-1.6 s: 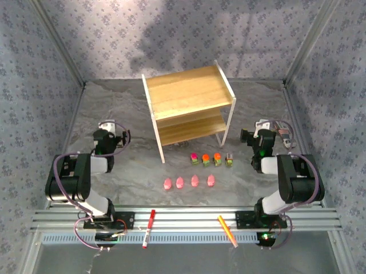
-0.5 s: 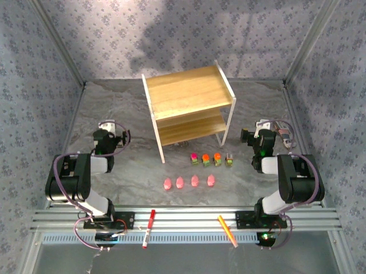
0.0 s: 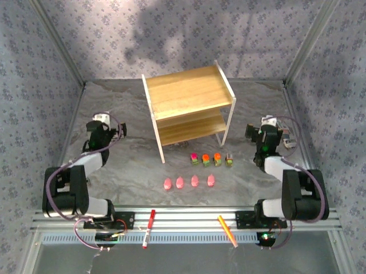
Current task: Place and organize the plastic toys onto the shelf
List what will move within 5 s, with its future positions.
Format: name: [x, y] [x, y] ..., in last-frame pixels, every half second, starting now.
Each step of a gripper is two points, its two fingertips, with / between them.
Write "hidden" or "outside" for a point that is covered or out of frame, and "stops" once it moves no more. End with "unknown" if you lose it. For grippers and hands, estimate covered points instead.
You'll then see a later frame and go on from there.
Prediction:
robot's left gripper: [102, 126]/[121, 124] [101, 132]/[121, 133] [108, 140]/[128, 145] [119, 146]/[136, 153] [131, 149]/[146, 157] stops
robot's right gripper: [253, 125]/[273, 129] [259, 125]/[279, 135] [247, 142]/[271, 150] [221, 162]/[243, 163] [215, 173]/[229, 174] [207, 181]/[220, 182] [205, 180]/[219, 183] [207, 179]/[219, 182] [206, 179]/[215, 181] stops

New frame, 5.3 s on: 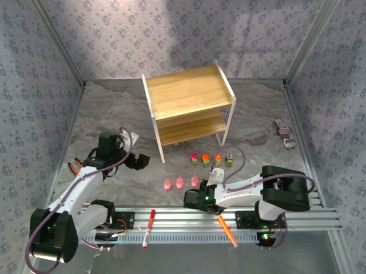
pink toy pig: hidden hidden hidden [213, 172] [217, 151] hidden hidden hidden hidden hidden hidden
robot's left gripper: [133, 148]/[148, 157] [133, 148]/[148, 157] [133, 148]/[148, 157] [133, 149]/[148, 157] [134, 149]/[149, 159] [139, 153]/[152, 164] stops
robot's right gripper: [208, 181]/[217, 183] [209, 181]/[217, 182] [211, 180]/[214, 181] [212, 175]/[215, 175] [216, 154]/[220, 154] [219, 141]/[223, 141] [216, 133]/[220, 133] [215, 130]/[219, 130] [214, 127]/[218, 128] [213, 126]/[218, 126] [213, 124]/[218, 125]

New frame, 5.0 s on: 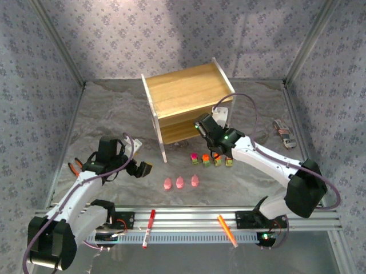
robot's right gripper: [213, 124]/[218, 125] [212, 124]/[218, 125] [211, 123]/[218, 124] [210, 123]/[220, 125] [209, 122]/[221, 124] [209, 131]/[223, 132] [198, 157]/[215, 156] [187, 173]/[209, 171] [198, 177]/[219, 177] [186, 186]/[207, 185] [190, 186]/[206, 186]

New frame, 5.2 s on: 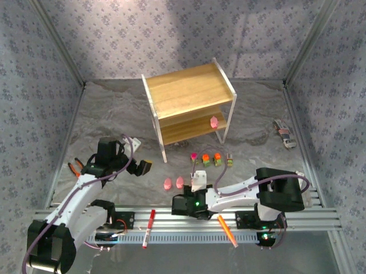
robot's right gripper: [189, 185]/[204, 185] [190, 184]/[203, 185] [190, 184]/[203, 184] [190, 183]/[202, 184] [192, 183]/[202, 184] [192, 183]/[202, 183] [192, 182]/[200, 182] [192, 181]/[198, 181] [192, 178]/[197, 178] [193, 170]/[199, 170] [202, 152]/[208, 152]

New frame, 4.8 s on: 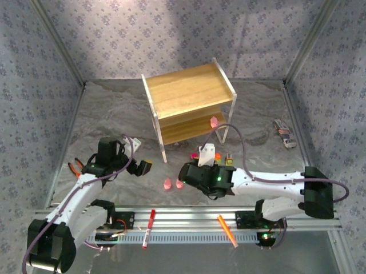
robot's right gripper: [198, 159]/[203, 159] [205, 143]/[210, 143] [204, 134]/[209, 134] [204, 130]/[209, 129] [203, 127]/[208, 126] [203, 128]/[208, 127] [203, 127]/[209, 127] stops

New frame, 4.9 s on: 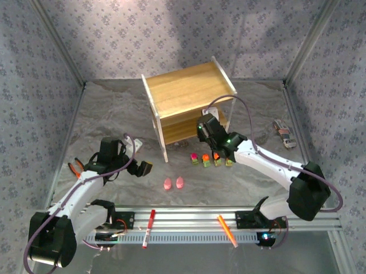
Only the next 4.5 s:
robot's left gripper: [138, 153]/[152, 164] [138, 153]/[152, 164] [139, 154]/[153, 166] [147, 161]/[157, 175] [150, 165]/[158, 181] stops
robot's right gripper: [201, 126]/[210, 125] [203, 129]/[212, 128] [202, 150]/[213, 149] [192, 173]/[202, 171] [181, 184]/[191, 182] [178, 187]/[188, 186] [178, 185]/[188, 184] [176, 183]/[186, 183] [179, 183]/[185, 183] [180, 182]/[186, 182]

